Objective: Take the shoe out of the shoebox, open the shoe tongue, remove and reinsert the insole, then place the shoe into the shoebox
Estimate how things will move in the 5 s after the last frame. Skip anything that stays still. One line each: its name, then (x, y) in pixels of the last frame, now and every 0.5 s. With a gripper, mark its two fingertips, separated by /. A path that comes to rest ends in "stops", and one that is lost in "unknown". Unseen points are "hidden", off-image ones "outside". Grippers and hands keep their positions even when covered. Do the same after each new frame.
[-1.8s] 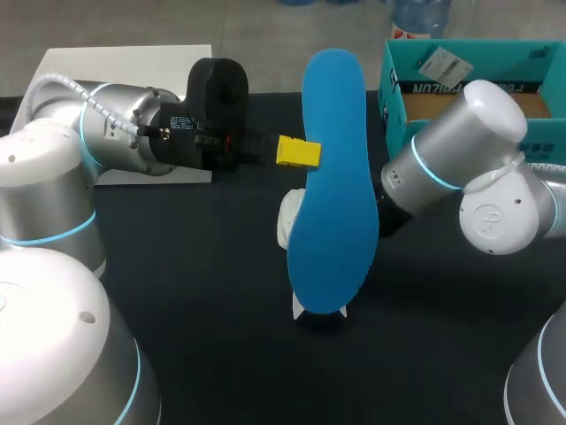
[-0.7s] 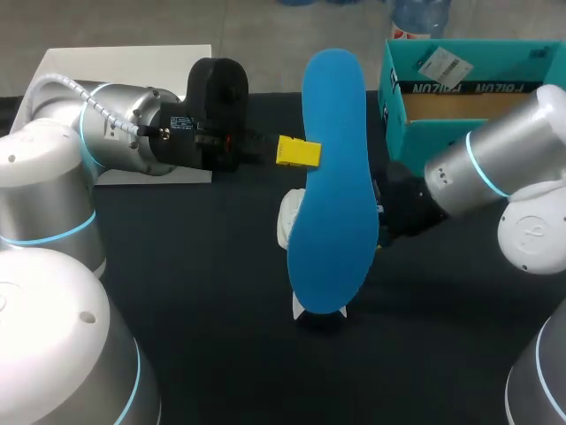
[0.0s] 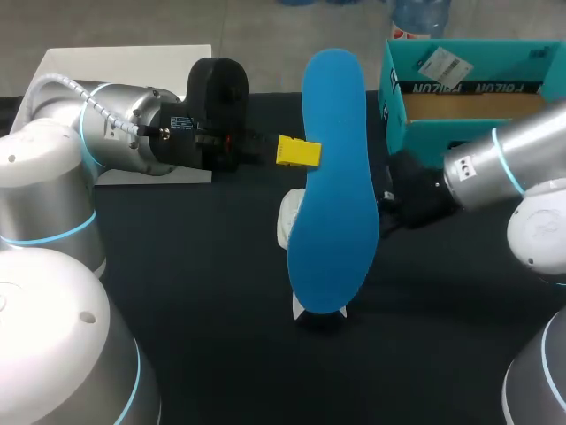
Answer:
blue and black insole: (334, 186) (334, 186) (334, 186) (334, 186) (334, 186) (331, 176) (328, 163) (326, 158) (327, 157) stops
robot's right gripper: (330, 232)/(358, 238) (366, 188)/(371, 211) (382, 171)/(378, 198) (388, 128)/(384, 163) (388, 97)/(379, 139) stops

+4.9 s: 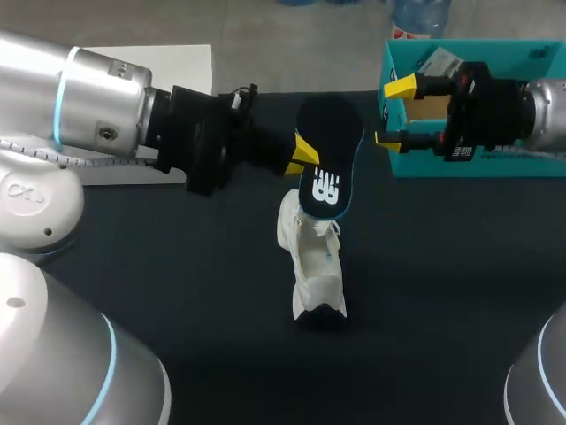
blue and black insole: (329, 155) (340, 154) (354, 148) (356, 144) (356, 152) (352, 156) (349, 157) (347, 158) stops
robot's left gripper: (317, 162)/(316, 163) (331, 167)/(331, 168) (347, 160)/(346, 162) (348, 160)/(347, 162) (350, 133)/(324, 161) (356, 115)/(313, 141) (362, 108)/(309, 126) (367, 106)/(309, 117) (367, 106)/(307, 118) (374, 105)/(314, 112) (374, 104)/(314, 109)
robot's right gripper: (384, 95)/(376, 136) (379, 97)/(372, 139) (365, 107)/(361, 132) (363, 125)/(362, 128) (362, 133)/(362, 136) (356, 139)/(356, 141) (353, 140)/(353, 142) (351, 142)/(352, 144) stops

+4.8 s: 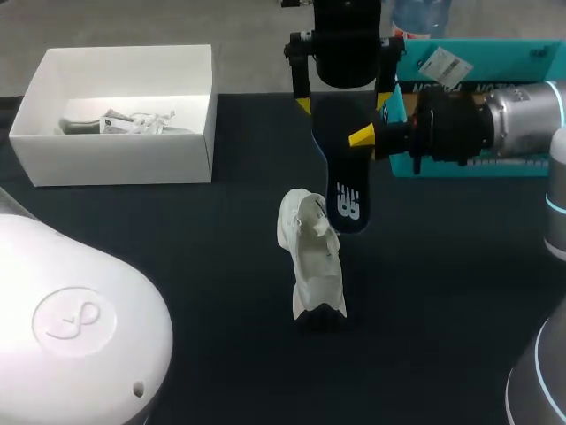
blue and black insole: (345, 160) (343, 160) (345, 161) (346, 162) (350, 159) (357, 148) (359, 137) (355, 134) (352, 135) stops
robot's left gripper: (373, 105)/(313, 109) (374, 104)/(314, 108) (368, 81)/(309, 101) (352, 78)/(299, 108) (347, 80)/(300, 116) (340, 66)/(308, 113) (341, 78)/(322, 128) (342, 91)/(339, 118) (348, 103)/(347, 123) (351, 111)/(350, 124) (349, 118)/(348, 121)
robot's right gripper: (349, 145)/(350, 147) (348, 146)/(348, 148) (349, 144)/(349, 146) (350, 145)/(350, 147) (353, 145)/(353, 148) (366, 127)/(366, 130) (366, 115)/(366, 118) (358, 114)/(358, 117) (357, 115)/(357, 118) stops

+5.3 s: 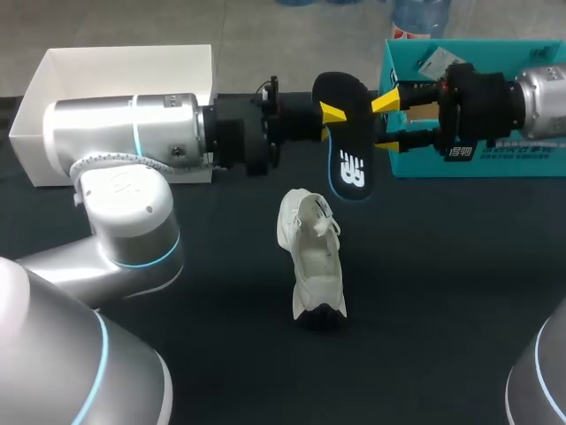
blue and black insole: (346, 135) (337, 137) (337, 140) (333, 140) (332, 139) (331, 140) (330, 146) (329, 153) (325, 174) (318, 206) (311, 237)
robot's left gripper: (345, 119)/(344, 122) (334, 121)/(334, 125) (333, 124)/(333, 128) (330, 123)/(329, 127) (326, 123)/(326, 127) (329, 123)/(328, 127) (325, 121)/(325, 126) (327, 124)/(327, 128) (315, 175)/(315, 179) (308, 217)/(308, 221) (304, 232)/(303, 236)
robot's right gripper: (372, 111)/(373, 138) (409, 114)/(418, 160) (416, 118)/(426, 163) (445, 156)/(466, 194) (454, 168)/(482, 202) stops

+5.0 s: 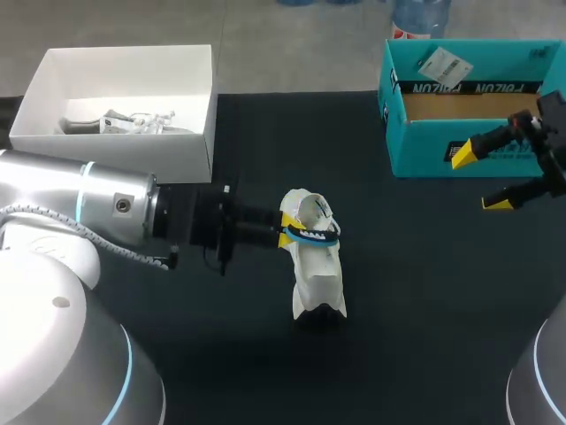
blue and black insole: (311, 237) (308, 246) (307, 253) (308, 254) (308, 250) (306, 248) (305, 251) (311, 251) (313, 249) (316, 247) (318, 250)
robot's left gripper: (304, 232)/(303, 236) (300, 239)/(300, 243) (300, 250)/(300, 254) (304, 252)/(304, 256) (306, 245)/(306, 249) (299, 245)/(299, 249) (300, 251)/(300, 255) (306, 254)/(306, 257) (310, 244)/(309, 248) (312, 245)/(312, 249) (322, 260)/(322, 264)

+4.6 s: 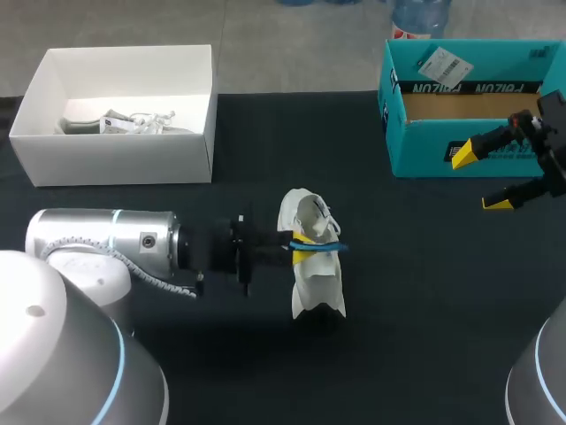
blue and black insole: (317, 246) (319, 251) (320, 254) (321, 255) (322, 261) (322, 255) stops
robot's left gripper: (315, 248)/(315, 252) (321, 260)/(322, 264) (319, 257)/(319, 261) (318, 259)/(319, 263) (322, 242)/(326, 268) (318, 256)/(318, 259) (319, 252)/(319, 254) (322, 242)/(325, 265) (317, 259)/(317, 261) (317, 253)/(317, 255) (326, 242)/(326, 264)

